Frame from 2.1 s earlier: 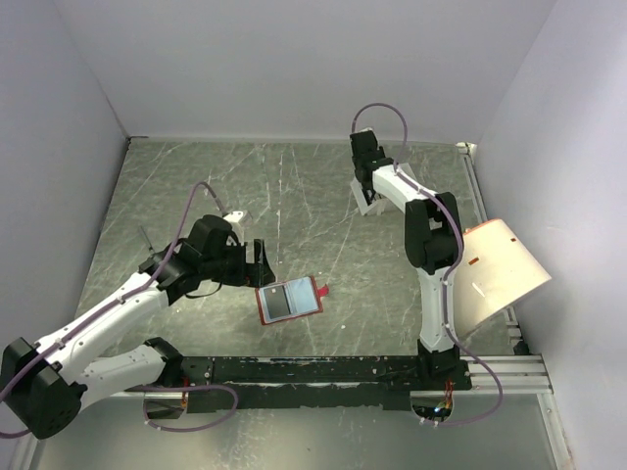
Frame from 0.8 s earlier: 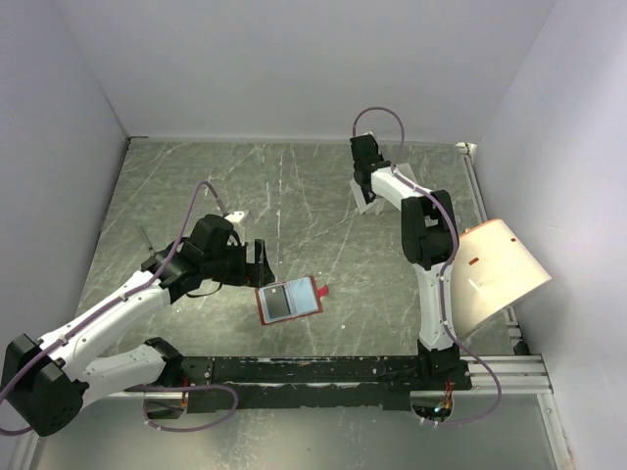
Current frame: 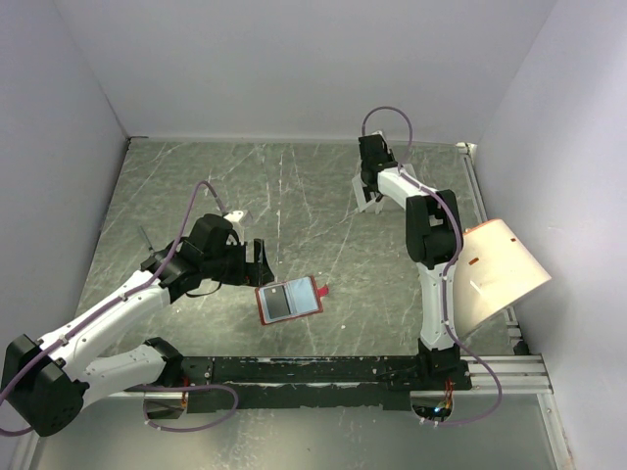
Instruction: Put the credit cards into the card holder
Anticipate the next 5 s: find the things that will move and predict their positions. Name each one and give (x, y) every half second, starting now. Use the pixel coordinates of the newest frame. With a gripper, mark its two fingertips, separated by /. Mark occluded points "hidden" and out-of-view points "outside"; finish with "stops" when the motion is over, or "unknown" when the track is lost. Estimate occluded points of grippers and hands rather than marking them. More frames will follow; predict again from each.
robot's right gripper: (396, 181)/(401, 179) (401, 180)/(408, 178) (401, 181)/(409, 178) (404, 179)/(408, 177) (405, 175)/(408, 174) (403, 179)/(408, 177) (403, 182)/(409, 180) (405, 180)/(408, 179) (405, 178)/(407, 177) (405, 171)/(406, 170) (397, 165)/(398, 165)

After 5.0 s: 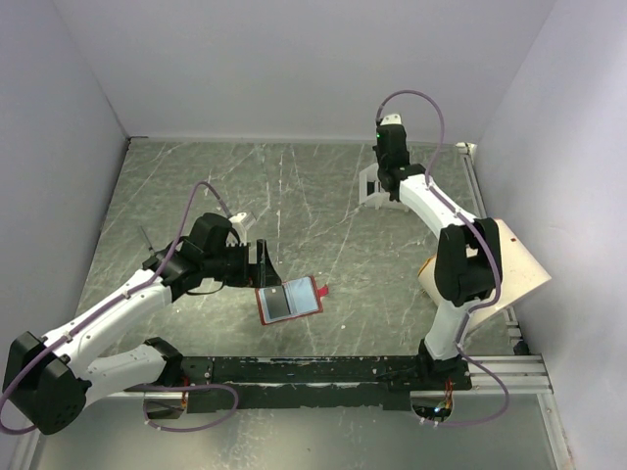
orange credit card: hidden (391, 188) (392, 186) (393, 181) (395, 176) (394, 170) (357, 193) (311, 233) (299, 253) (296, 262) (289, 276)
robot's left gripper: (256, 280)/(280, 280) (258, 279)/(282, 278) (259, 279)/(282, 278) (259, 279)/(282, 278) (259, 280)/(283, 279) (260, 279)/(283, 278) (269, 276)/(288, 271) (270, 261)/(288, 254) (284, 256)/(290, 251) (288, 258)/(288, 258) (282, 270)/(282, 270)
robot's right gripper: (397, 166)/(398, 165) (397, 168)/(398, 168) (397, 164)/(398, 164) (395, 161)/(396, 161) (400, 162)/(401, 162) (400, 154)/(401, 155) (368, 176)/(369, 176) (315, 226)/(316, 226) (308, 237)/(308, 237) (305, 247)/(306, 247) (312, 254)/(324, 254)

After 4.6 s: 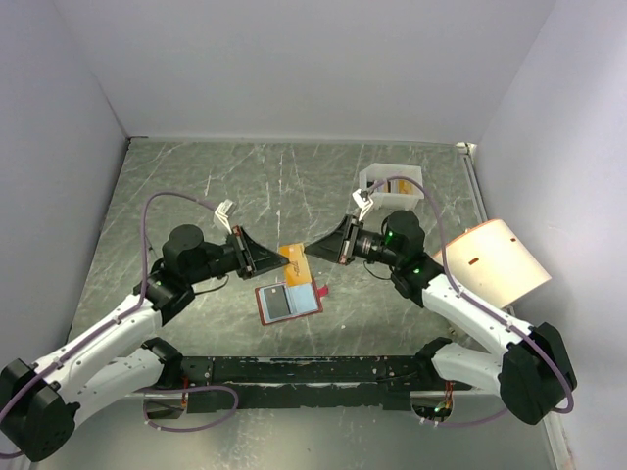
orange credit card: (295, 264) (287, 280) (280, 293) (280, 301) (283, 303) (285, 302) (287, 300) stops
robot's left gripper: (287, 259)/(287, 259) (281, 274)/(281, 274) (274, 287)/(274, 287) (275, 295)/(275, 295) (278, 296)/(278, 296) (280, 297)/(280, 297) (281, 296)/(281, 296) (282, 293)/(282, 293) (285, 291)/(285, 291) (286, 292)/(286, 292) (287, 296)/(291, 292)
robot's right gripper: (305, 249)/(306, 249) (313, 258)/(327, 258) (314, 281)/(328, 279) (323, 285)/(327, 284) (324, 289)/(327, 289) stops

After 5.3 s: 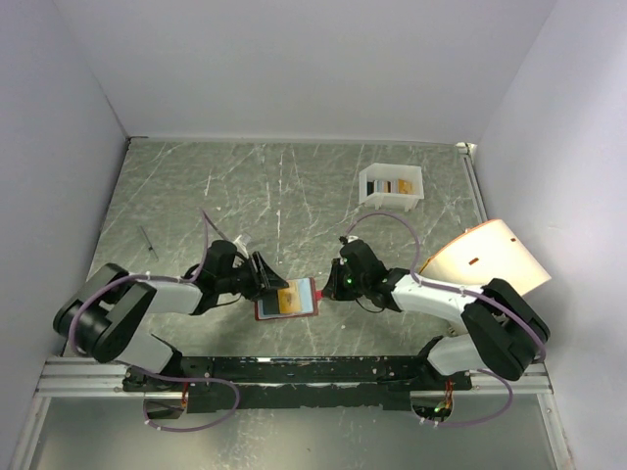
red card holder: (286, 299) (286, 299) (286, 299) (286, 298) (285, 298) (285, 298) (285, 298) (288, 299) (290, 297) (292, 295) (297, 293)
orange credit card: (289, 298) (290, 298) (293, 298) (295, 297) (294, 297) (296, 297) (300, 297) (304, 297) (303, 293) (305, 290) (309, 287)
robot's left gripper: (279, 291)/(288, 285) (276, 292)/(286, 285) (285, 298)/(290, 294) (291, 300)/(296, 296) (283, 291)/(293, 286) (284, 292)/(290, 289) (289, 291)/(290, 291) (291, 294)/(294, 293) (275, 291)/(285, 287) (256, 305)/(262, 302) (272, 306)/(279, 301)
robot's right gripper: (323, 293)/(325, 293) (320, 293)/(321, 293) (319, 294)/(321, 294) (317, 295)/(319, 295) (317, 294)/(319, 294) (317, 294)/(318, 294) (316, 295)/(318, 295) (317, 295)/(318, 295) (322, 287)/(324, 287) (323, 281)/(325, 281) (320, 278)/(322, 278)

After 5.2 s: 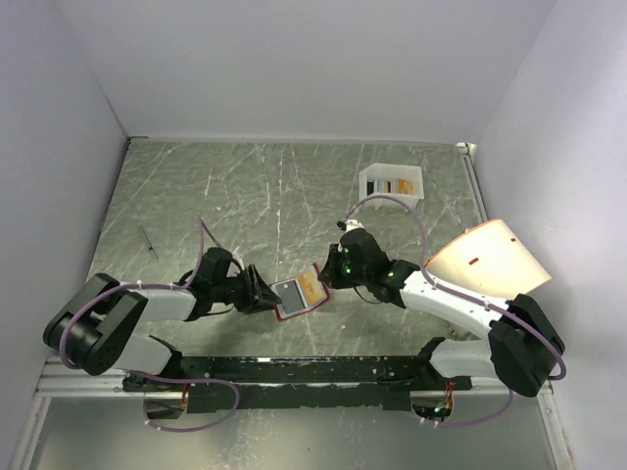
robot's left gripper: (274, 306)/(281, 301) (279, 299)/(286, 293) (285, 289)/(291, 283) (290, 287)/(297, 282) (296, 288)/(300, 285) (298, 293)/(302, 291) (299, 293)/(303, 291) (299, 293)/(303, 291) (294, 293)/(301, 291) stops
robot's right gripper: (319, 278)/(321, 277) (326, 292)/(328, 292) (313, 294)/(315, 294) (314, 295)/(317, 294) (320, 285)/(327, 285) (334, 287)/(338, 287) (324, 289)/(327, 290) (316, 288)/(319, 289) (314, 290)/(317, 291) stops

